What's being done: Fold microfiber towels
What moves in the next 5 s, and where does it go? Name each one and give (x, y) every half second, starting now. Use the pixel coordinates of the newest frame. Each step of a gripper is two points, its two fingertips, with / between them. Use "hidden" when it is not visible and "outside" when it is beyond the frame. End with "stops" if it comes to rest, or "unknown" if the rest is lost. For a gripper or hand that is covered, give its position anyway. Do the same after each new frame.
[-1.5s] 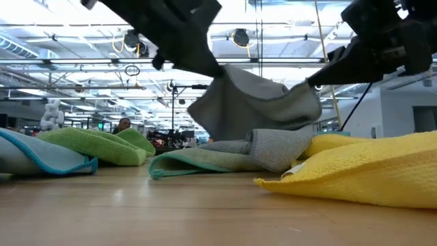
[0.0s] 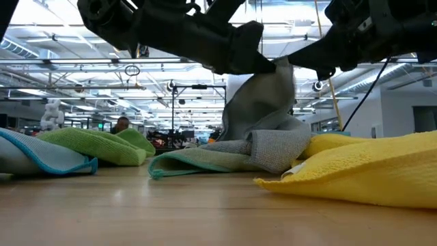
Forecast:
robot's left gripper: (273, 68)/(274, 68) (271, 77)/(271, 77) (269, 83)/(269, 83) (270, 83)/(270, 83) (270, 82)/(270, 82) (271, 79)/(271, 79) (224, 120)/(233, 122) (204, 143)/(215, 146) (215, 145)/(217, 145) (209, 154)/(213, 154) (214, 144)/(215, 144)
robot's right gripper: (286, 61)/(286, 61) (293, 81)/(290, 85) (297, 77)/(294, 83) (290, 70)/(288, 76) (278, 71)/(277, 77) (275, 75)/(275, 76) (280, 71)/(280, 71) (282, 69)/(282, 69) (283, 72)/(283, 72) (284, 75)/(284, 75) (284, 76)/(284, 76)

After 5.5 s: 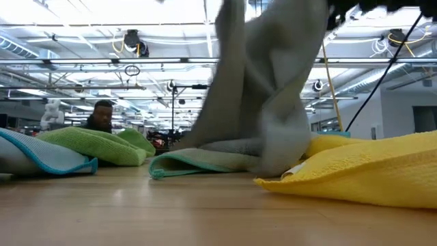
gray microfiber towel: (259, 89) (249, 61) (355, 17) (267, 117) (246, 138) (243, 133) (243, 135) (245, 139) (246, 143) stops
robot's left gripper: outside outside outside (180, 52)/(180, 52) (183, 84)/(183, 84) (177, 85)/(177, 85) (165, 99)/(165, 99) (170, 84)/(170, 84) (161, 117)/(161, 117) (154, 120)/(154, 120) (150, 119)/(150, 119)
robot's right gripper: outside outside outside (313, 41)/(313, 41) (285, 71)/(285, 71) (312, 91)/(312, 91) (343, 91)/(343, 92) (363, 88)/(362, 88) (391, 117)/(391, 117) (405, 134)/(404, 134) (408, 128)/(407, 128)

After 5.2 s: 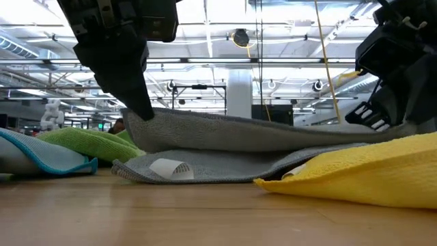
robot's left gripper: (150, 119)/(150, 118) (160, 114)/(161, 112) (141, 107)/(141, 104) (122, 167)/(121, 173) (123, 168)/(117, 180) (110, 168)/(110, 169) (116, 148)/(116, 148) (108, 151)/(107, 152) (117, 160)/(113, 168) (119, 168)/(119, 169) (128, 157)/(123, 166)
robot's right gripper: (410, 120)/(401, 126) outside/(432, 139) outside/(432, 125) outside/(412, 127) (425, 118)/(396, 128) (421, 118)/(393, 129) (422, 119)/(393, 129) (423, 119)/(394, 129) (428, 127)/(399, 136) (424, 123)/(396, 133) (421, 118)/(393, 129)

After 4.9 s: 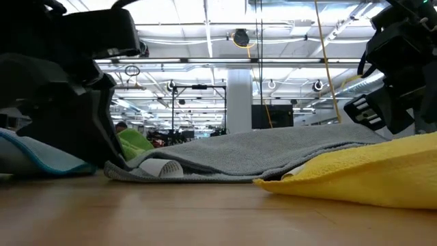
robot's left gripper: (126, 161)/(122, 168) (138, 157)/(136, 159) (131, 123)/(131, 123) (104, 135)/(104, 136) (118, 125)/(114, 125) (155, 148)/(155, 149) (154, 165)/(155, 166) (155, 158)/(155, 158) (166, 127)/(167, 127) (162, 166)/(159, 168) (155, 157)/(155, 157)
robot's right gripper: (421, 118)/(393, 129) (422, 118)/(394, 129) (423, 119)/(395, 130) (422, 118)/(394, 129) outside/(436, 125) (348, 78)/(334, 88) (316, 139)/(316, 139) (323, 152)/(323, 152) (332, 109)/(331, 110) (342, 114)/(341, 115) (299, 91)/(299, 92)

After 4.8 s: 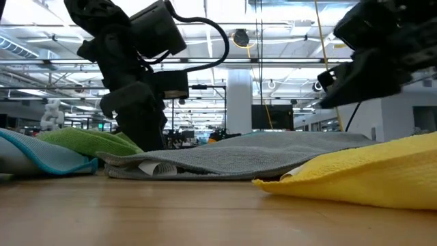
gray microfiber towel: (243, 155) (240, 153) (232, 149) (225, 144) (224, 141) (231, 138) (237, 135) (238, 134) (237, 133) (236, 135) (236, 138)
robot's left gripper: (158, 173)/(157, 173) (160, 133)/(160, 133) (156, 126)/(156, 126) (165, 96)/(165, 96) (168, 88)/(168, 88) (148, 100)/(150, 89) (132, 100)/(143, 85) (148, 139)/(158, 130) (151, 151)/(158, 142) (149, 144)/(149, 144) (149, 144)/(149, 144)
robot's right gripper: (321, 105)/(320, 106) (260, 88)/(259, 90) (184, 83)/(184, 96) (166, 93)/(164, 104) (165, 92)/(164, 98) (172, 100)/(172, 100) (187, 94)/(187, 94) (185, 90)/(184, 90) (184, 89)/(184, 89) (186, 94)/(186, 94) (185, 89)/(181, 96)

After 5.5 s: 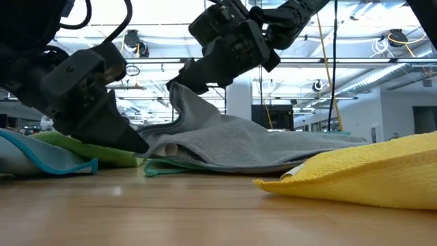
gray microfiber towel: (236, 141) (239, 141) (240, 83) (178, 51) (214, 108) (216, 126) (215, 126) (212, 134) (209, 143) (209, 147) (213, 152)
robot's left gripper: (147, 150)/(147, 150) (151, 137)/(151, 136) (187, 8)/(187, 8) outside (181, 51)/(181, 51) (175, 78)/(175, 78) (174, 93)/(173, 93) (157, 104)/(156, 104) (151, 133)/(151, 133) (151, 132)/(150, 133) (147, 132)/(146, 133)
robot's right gripper: (177, 81)/(169, 89) (191, 86)/(190, 86) outside outside (241, 44)/(241, 44) (246, 55)/(246, 55) (250, 58)/(250, 58) (240, 82)/(240, 83) (237, 111)/(236, 111) (248, 121)/(248, 122) (248, 90)/(241, 106)

